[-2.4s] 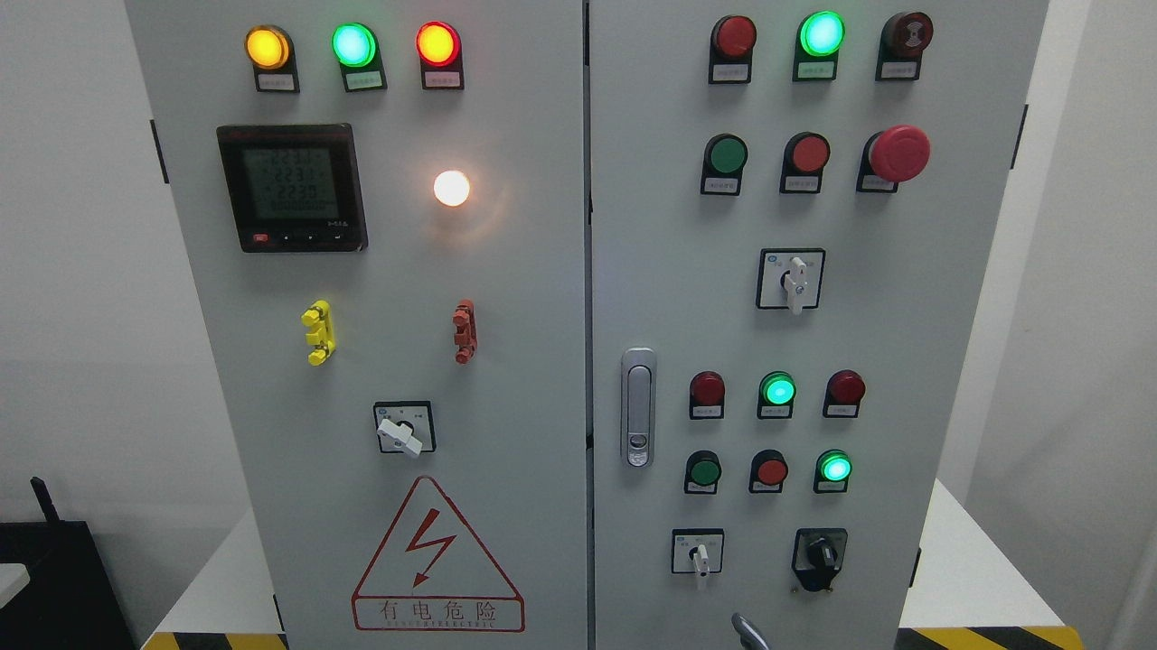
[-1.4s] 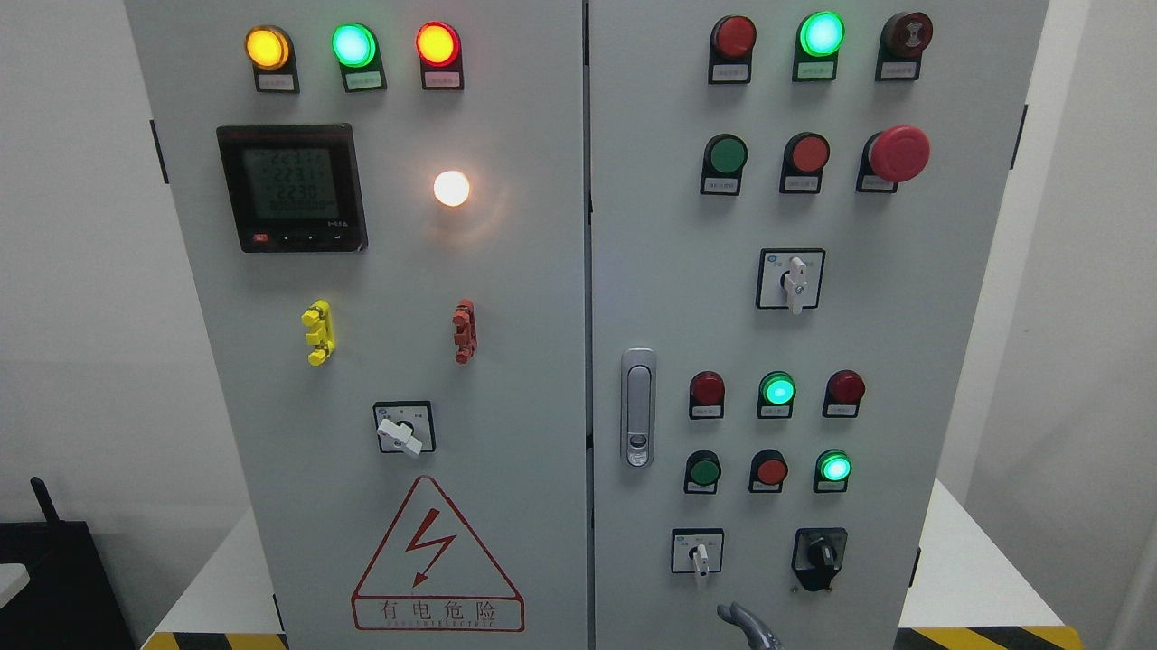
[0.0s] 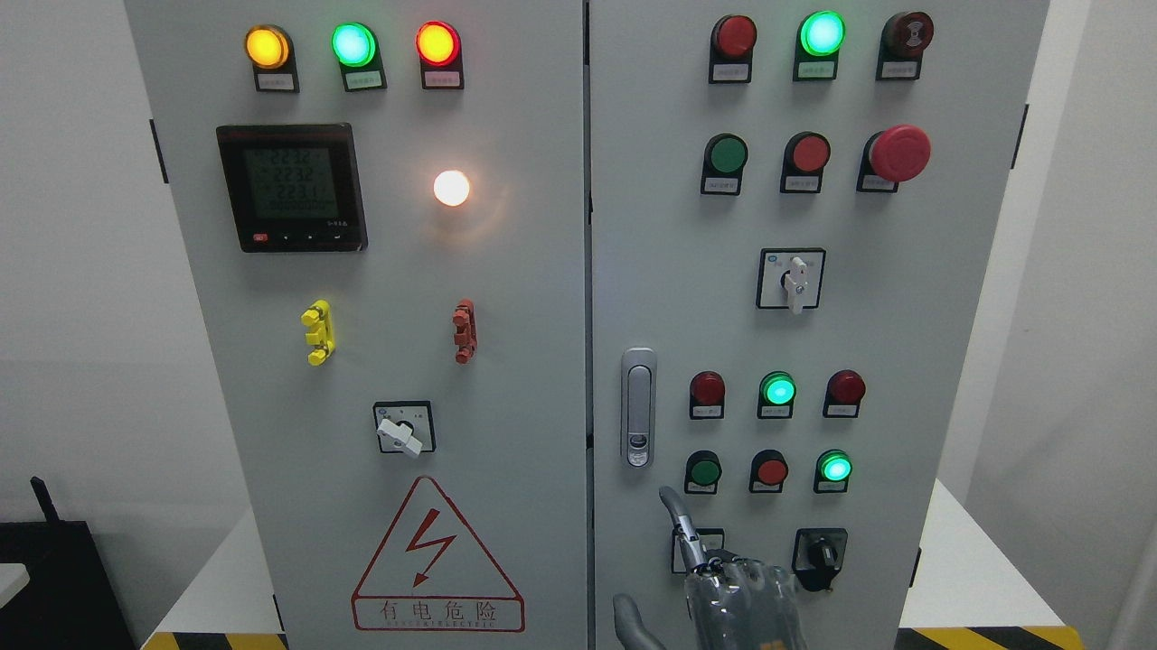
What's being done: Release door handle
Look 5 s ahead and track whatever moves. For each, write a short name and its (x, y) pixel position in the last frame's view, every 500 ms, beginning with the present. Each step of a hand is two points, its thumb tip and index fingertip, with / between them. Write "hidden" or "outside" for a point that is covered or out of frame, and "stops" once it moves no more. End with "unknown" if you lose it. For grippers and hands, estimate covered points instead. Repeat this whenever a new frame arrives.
grey five-fingered robot hand: (622, 599)/(665, 491) (604, 589)/(642, 482) (598, 565)/(635, 461) (606, 559)/(641, 458) (608, 556)/(643, 457) (607, 556)/(641, 457) (606, 556)/(640, 457) (606, 560)/(638, 457) (604, 560)/(638, 457) (606, 554)/(640, 455) (607, 554)/(637, 467)

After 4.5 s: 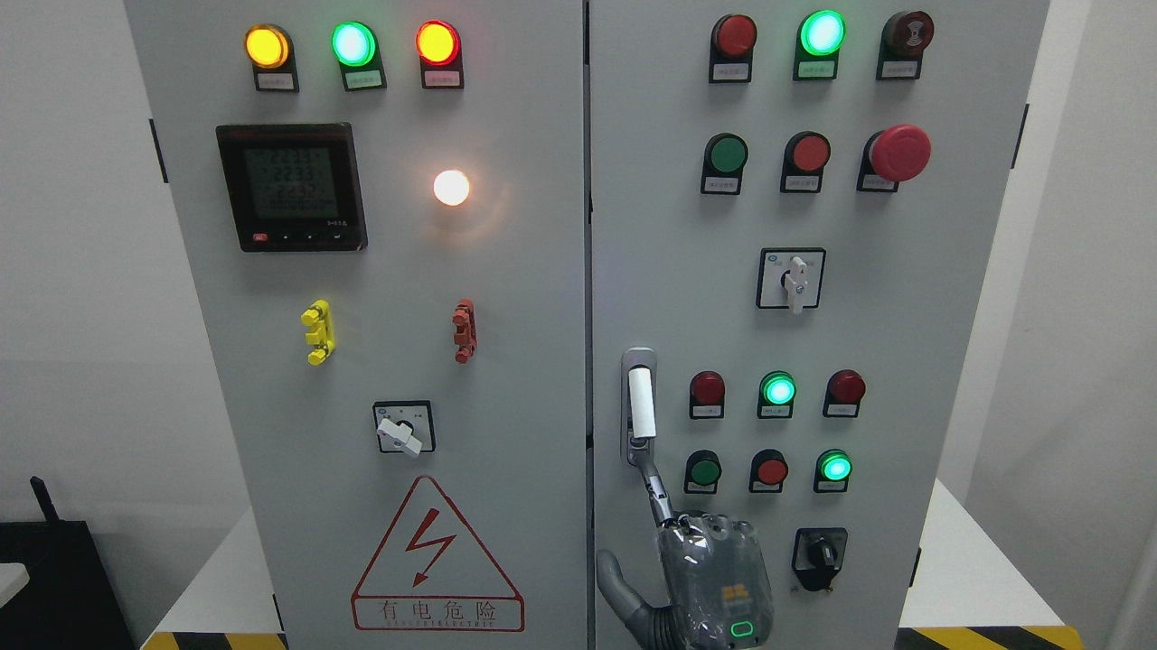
grey five-fingered robot hand: (606, 554)/(640, 455) (607, 554)/(637, 467) (610, 549)/(639, 492) (616, 535)/(649, 534) (619, 499)/(667, 532) (621, 466)/(676, 507) (625, 450)/(681, 493) (624, 446)/(682, 488) (625, 442)/(682, 487) stops

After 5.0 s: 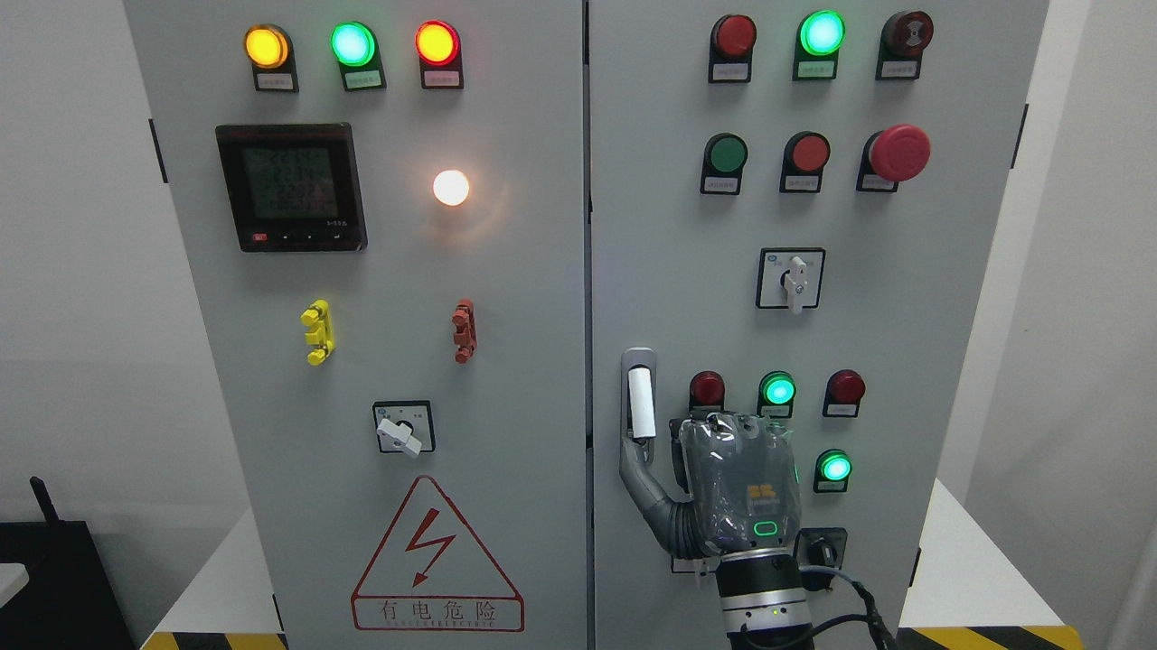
grey five-fingered robot hand: (629, 437)/(683, 484) (631, 435)/(685, 484) (635, 433)/(688, 485) (638, 432)/(691, 486) (642, 433)/(693, 487) (651, 432)/(697, 484) (659, 431)/(703, 480) (663, 429)/(710, 476) (669, 427)/(718, 472) (680, 424)/(727, 469) (686, 419)/(732, 465)

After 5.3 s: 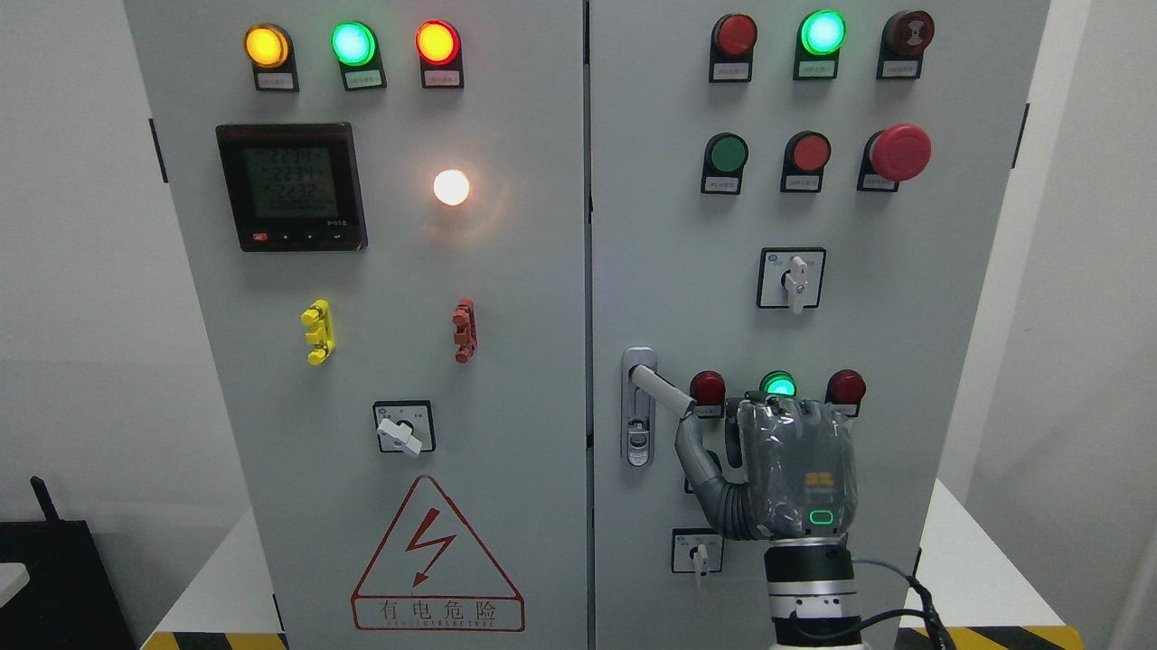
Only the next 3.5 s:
grey five-fingered robot hand: (691, 415)/(736, 462) (694, 406)/(739, 453) (695, 409)/(740, 456) (696, 412)/(741, 459) (707, 451)/(755, 491) (764, 464)/(786, 466) (774, 484)/(803, 437) (783, 505)/(821, 407)

